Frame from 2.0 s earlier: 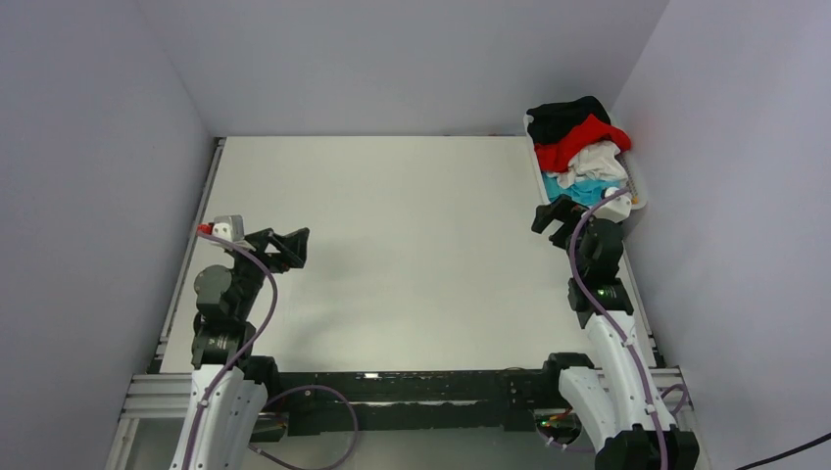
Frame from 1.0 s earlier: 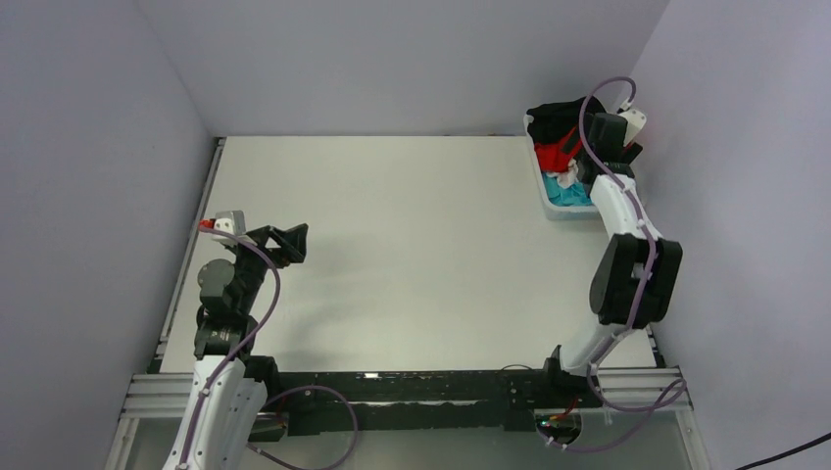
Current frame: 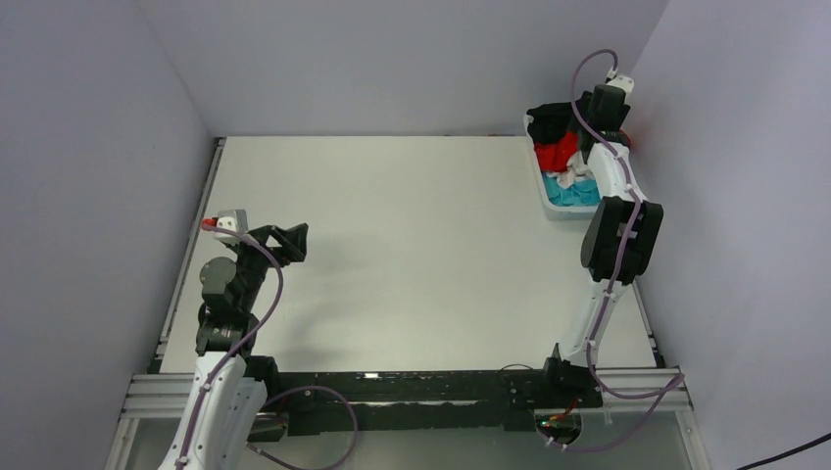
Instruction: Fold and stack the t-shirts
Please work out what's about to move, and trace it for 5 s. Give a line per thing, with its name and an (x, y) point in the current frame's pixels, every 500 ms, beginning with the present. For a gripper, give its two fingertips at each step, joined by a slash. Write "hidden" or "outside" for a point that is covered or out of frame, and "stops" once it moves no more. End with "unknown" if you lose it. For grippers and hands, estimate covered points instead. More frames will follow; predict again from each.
red t-shirt: (579, 145) (579, 145) (578, 135) (590, 105) (528, 100) (433, 189) (429, 243) (434, 244) stops
robot's left gripper: (271, 226)/(305, 224) (269, 226)/(303, 223) (268, 225)/(302, 223) (269, 228)/(303, 226) (278, 227)/(310, 227) (273, 233)/(303, 227) (297, 255)/(323, 242) (347, 256)/(368, 249) (358, 259)/(382, 258) (369, 262)/(369, 262) (363, 264)/(363, 264)
robot's right gripper: (581, 124)/(602, 132) (581, 135)/(583, 136) (602, 110)/(605, 111) (644, 37)/(648, 38) outside (472, 118)/(483, 115) (495, 218)/(530, 225) (506, 231)/(541, 243) (507, 232)/(542, 244) (508, 234)/(543, 247) (491, 218)/(526, 223)

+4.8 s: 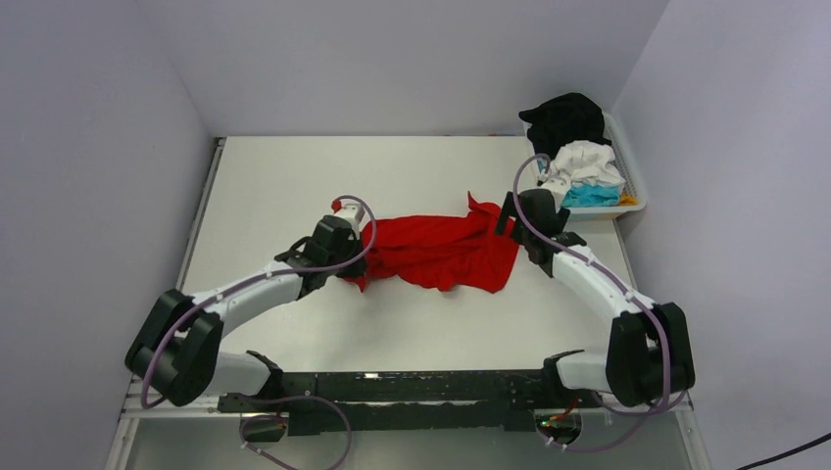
red t-shirt: (436, 248) (434, 253) (434, 253) (421, 216) (407, 198) (392, 137) (407, 196) (410, 234) (410, 236) (425, 233) (439, 233)
robot's left gripper: (366, 265)/(366, 265) (358, 269)/(358, 269) (354, 266)/(354, 266) (319, 192)/(319, 192) (264, 154)/(264, 154) (260, 77)/(260, 77) (294, 178)/(315, 175) (317, 174)/(351, 169) (356, 178)/(383, 174) (371, 219)/(395, 212) (432, 267)/(456, 267)
robot's right gripper: (503, 223)/(539, 233) (479, 223)/(512, 224) (493, 235)/(495, 236) (508, 171)/(509, 171) (524, 134)/(525, 134) (489, 85)/(489, 85) (497, 153)/(522, 158) (472, 199)/(507, 201) (454, 260)/(488, 265) (459, 207)/(489, 215) (448, 170)/(478, 174)

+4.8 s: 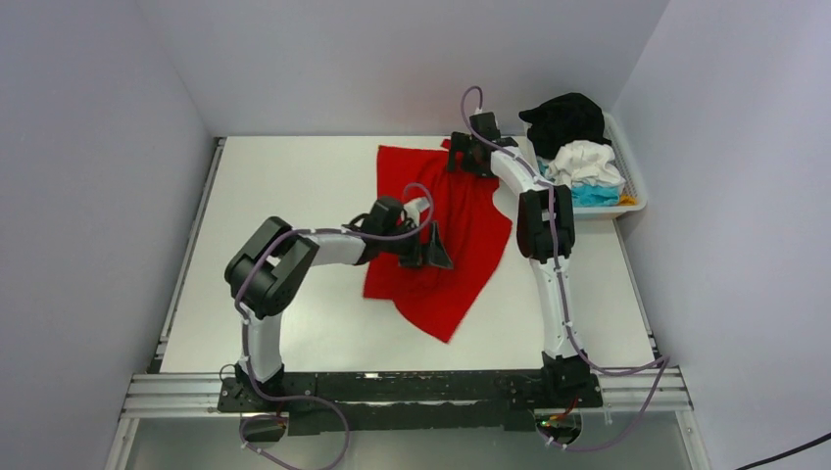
red t-shirt: (439, 234) (440, 232) (441, 231) (441, 231) (441, 231) (441, 231) (441, 231) (438, 230) (438, 230) (438, 230) (431, 218)
robot's left gripper: (429, 267)/(451, 266) (398, 226)/(428, 231) (371, 280)/(400, 284) (377, 293)/(401, 299) (366, 304)/(390, 311) (375, 297)/(392, 302) (383, 294)/(383, 294) (356, 294)/(356, 294) (356, 294)/(356, 294) (355, 294)/(355, 294) (333, 258)/(333, 258)
robot's right gripper: (449, 171)/(478, 176) (478, 157)/(511, 164) (483, 216)/(515, 225) (487, 223)/(520, 233) (489, 228)/(522, 238) (489, 230)/(523, 240) (487, 243)/(522, 250) (448, 338)/(483, 328) (458, 345)/(490, 338) (476, 336)/(483, 336) (491, 266)/(491, 266)

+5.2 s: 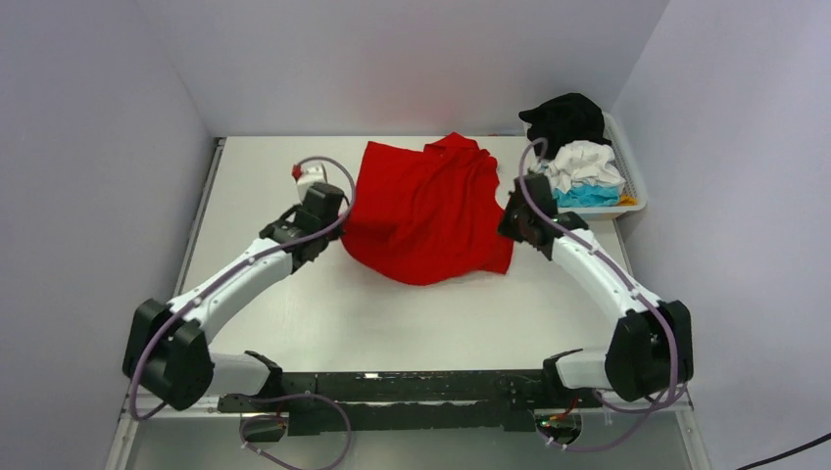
red t-shirt: (428, 213) (387, 181) (354, 213) (377, 234) (401, 269) (405, 289) (403, 288) (401, 286) (400, 273) (401, 266) (401, 265)
robot's left gripper: (330, 224)/(330, 224) (261, 139)/(261, 139) (106, 125)/(106, 125) (106, 111)/(106, 111) (293, 153)/(311, 152) (288, 169)/(322, 162) (345, 227)/(376, 223) (339, 245)/(370, 241) (333, 247)/(365, 242) (328, 252)/(360, 246) (322, 215)/(354, 207)
robot's right gripper: (499, 227)/(499, 228) (544, 132)/(545, 132) (638, 92)/(639, 92) (669, 49)/(670, 49) (513, 142)/(519, 143) (476, 159)/(510, 162) (465, 203)/(495, 215) (457, 189)/(483, 203) (441, 153)/(465, 167) (433, 124)/(460, 129) (450, 186)/(481, 192)

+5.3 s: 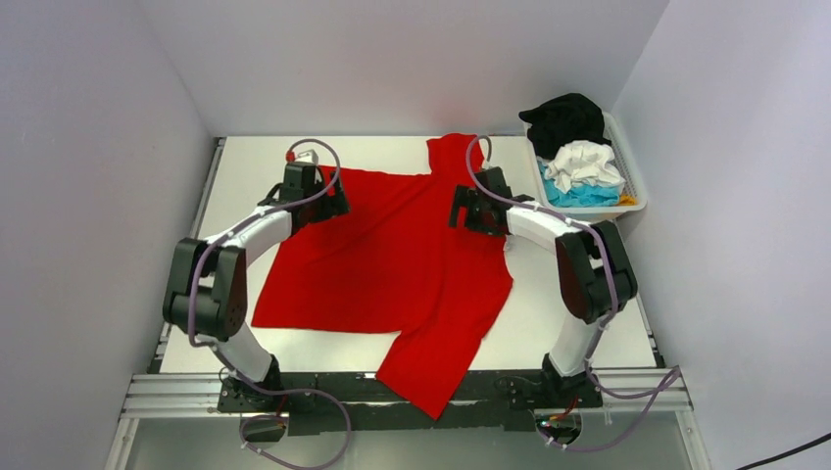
red t-shirt: (401, 265) (407, 251) (415, 235) (415, 234) (415, 234) (415, 234) (415, 234) (415, 236) stops
robot's left gripper: (318, 215)/(349, 206) (319, 216)/(347, 203) (323, 204)/(349, 188) (293, 250)/(325, 234) (292, 303)/(314, 289) (306, 290)/(307, 290) (304, 297)/(304, 297) (303, 300)/(303, 300) (302, 299)/(302, 299) (297, 309)/(297, 309) (301, 286)/(301, 286)
robot's right gripper: (450, 224)/(482, 230) (460, 195)/(490, 205) (472, 182)/(502, 190) (483, 205)/(517, 216) (482, 222)/(515, 233) (484, 222)/(517, 233) (449, 273)/(484, 268) (453, 360)/(482, 346) (473, 358)/(474, 358) (473, 382)/(474, 381) (464, 316)/(465, 316)

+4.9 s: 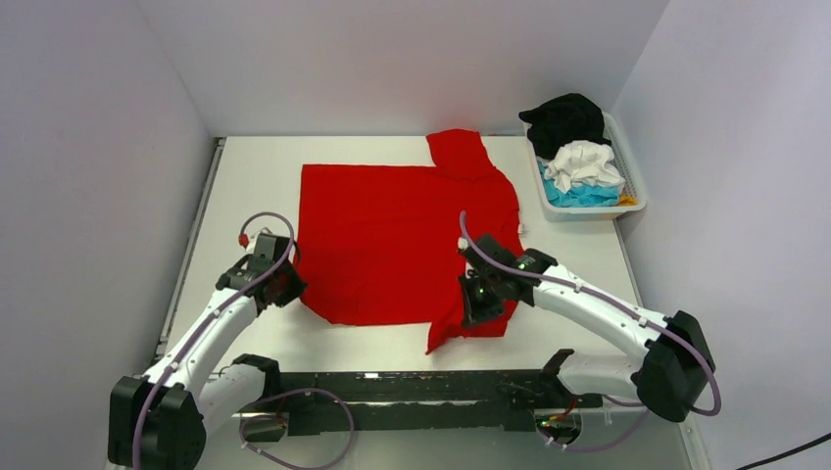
red t-shirt: (415, 243) (417, 233) (415, 225) (414, 222) (414, 219) (414, 219) (414, 221) (414, 237) (414, 265) stops
robot's left gripper: (301, 291)/(301, 291) (298, 262)/(298, 262) (294, 250)/(294, 250) (290, 249)/(290, 249) (275, 250)/(298, 233) (283, 224)/(312, 203) (319, 244)/(346, 228) (318, 262)/(346, 248) (309, 286)/(339, 271) (289, 210)/(322, 194) (286, 177)/(315, 165)
robot's right gripper: (465, 325)/(466, 324) (471, 263)/(472, 263) (477, 231)/(478, 231) (480, 211)/(481, 211) (476, 202)/(485, 201) (460, 204)/(493, 205) (451, 228)/(482, 233) (459, 260)/(490, 268) (467, 282)/(501, 288) (470, 196)/(504, 205) (471, 159)/(500, 168)

